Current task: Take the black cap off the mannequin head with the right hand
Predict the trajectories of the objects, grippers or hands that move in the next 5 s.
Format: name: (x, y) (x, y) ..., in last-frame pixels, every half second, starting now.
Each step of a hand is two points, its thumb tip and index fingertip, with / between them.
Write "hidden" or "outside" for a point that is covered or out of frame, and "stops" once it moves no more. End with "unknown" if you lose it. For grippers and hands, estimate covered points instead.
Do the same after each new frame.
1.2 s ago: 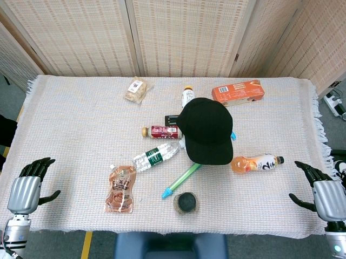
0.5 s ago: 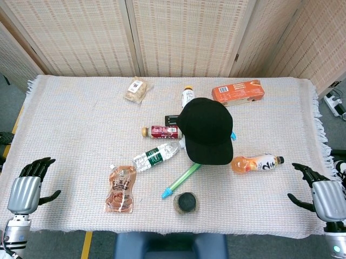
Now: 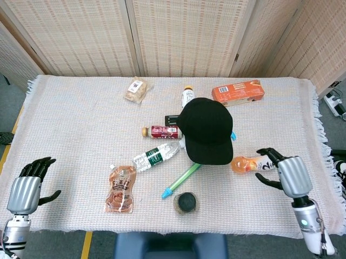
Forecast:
black cap: (207, 131) (207, 131) (206, 130) (207, 120) (209, 105) (212, 97) (231, 95) (267, 106) (268, 119) (266, 126) (266, 129)
left robot hand: (61, 190)/(56, 160) (58, 191)/(52, 160) (57, 192)/(51, 160) (58, 192)/(52, 160) (60, 193)/(54, 160) (60, 196)/(54, 160) (61, 197)/(54, 160) stops
right robot hand: (256, 174)/(257, 152) (228, 168)/(228, 147) (220, 163)/(221, 148) (224, 146)/(225, 135) (232, 121)/(233, 111) (231, 103)/(233, 91) (251, 94)/(252, 82) (277, 109)/(276, 99) (269, 128)/(267, 116) (260, 145)/(258, 120) (269, 167)/(271, 134)

